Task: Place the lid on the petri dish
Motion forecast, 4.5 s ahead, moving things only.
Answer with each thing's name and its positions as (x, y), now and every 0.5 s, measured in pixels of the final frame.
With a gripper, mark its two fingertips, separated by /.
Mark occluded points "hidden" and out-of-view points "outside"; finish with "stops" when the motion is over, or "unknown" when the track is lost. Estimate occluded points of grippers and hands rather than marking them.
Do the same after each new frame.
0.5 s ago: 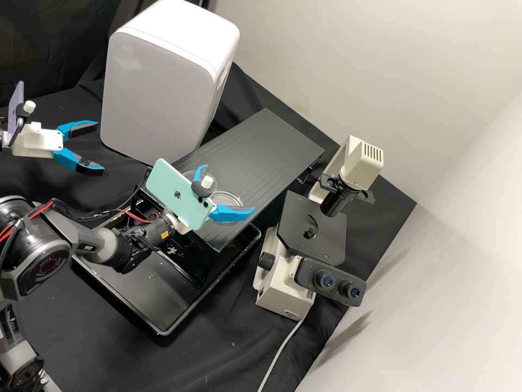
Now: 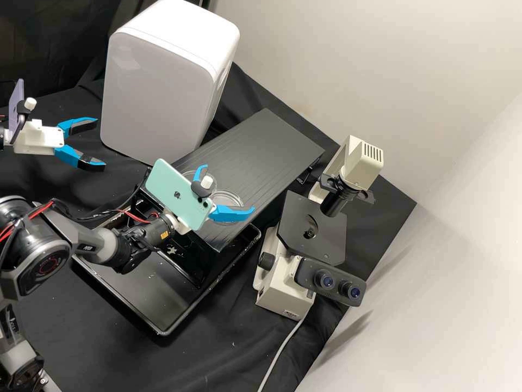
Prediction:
clear petri dish lid with yellow tape: (197, 185) (197, 185) (197, 185) (197, 185) (197, 185) (197, 185) (198, 185) (202, 187) (202, 187) (211, 196)
robot's right gripper: (250, 210)/(205, 168) (223, 194)/(172, 161) (223, 208)/(175, 175) (225, 200)/(178, 169) (218, 194)/(189, 175) (218, 194)/(189, 176) (222, 197)/(194, 178) (237, 213)/(211, 188) (240, 216)/(216, 188) (245, 226)/(204, 183)

